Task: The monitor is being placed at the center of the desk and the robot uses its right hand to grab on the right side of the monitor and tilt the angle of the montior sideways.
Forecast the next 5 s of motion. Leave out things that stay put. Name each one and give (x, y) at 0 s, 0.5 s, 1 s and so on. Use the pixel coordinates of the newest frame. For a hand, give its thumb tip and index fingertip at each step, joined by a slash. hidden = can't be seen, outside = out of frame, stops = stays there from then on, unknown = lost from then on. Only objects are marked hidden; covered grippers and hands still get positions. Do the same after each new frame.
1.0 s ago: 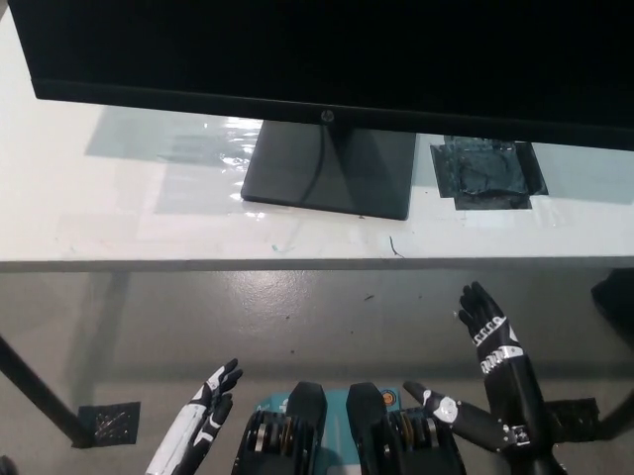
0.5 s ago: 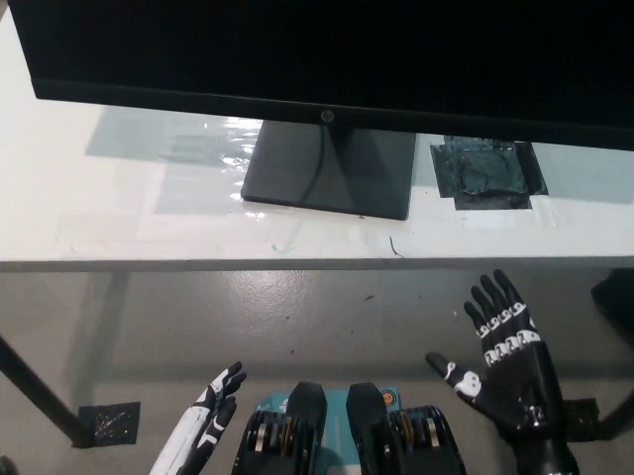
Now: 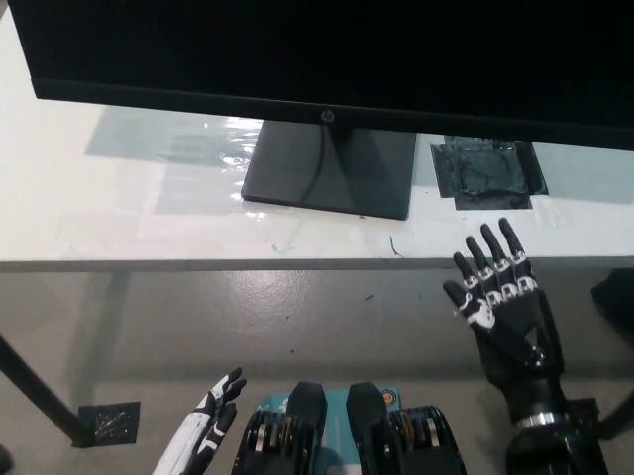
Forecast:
black HP monitor: (333, 77) (333, 77) (333, 77) (333, 77) (333, 77) (333, 77) (329, 75) (329, 71) (327, 67) (324, 64) (332, 65)
left robot hand: (233, 404)/(240, 369) (234, 404)/(241, 369) (235, 401)/(243, 359) (235, 398)/(243, 355) stops
right robot hand: (446, 284)/(502, 220) (480, 203)/(509, 166) (471, 178)/(466, 148) (453, 195)/(450, 182) (434, 153)/(436, 144) (441, 123)/(444, 127) (436, 119)/(440, 123) (439, 110)/(444, 117) (438, 100)/(446, 110) (438, 93)/(450, 108) (451, 89)/(477, 102)

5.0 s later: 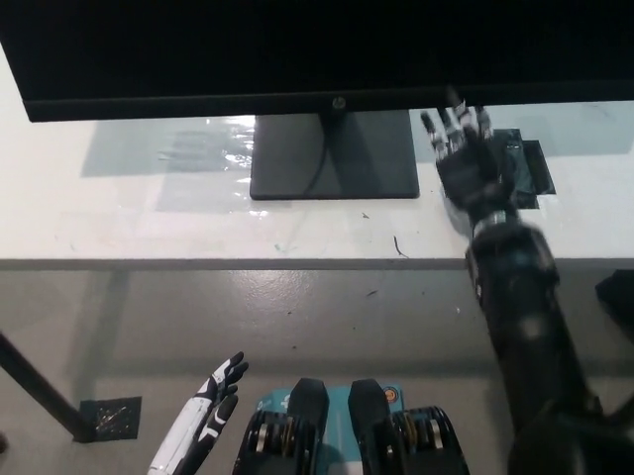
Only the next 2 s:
right robot hand: (451, 89)/(477, 102) (486, 257)/(526, 215) (492, 332)/(571, 239) (416, 394)/(481, 282) (381, 437)/(431, 322)

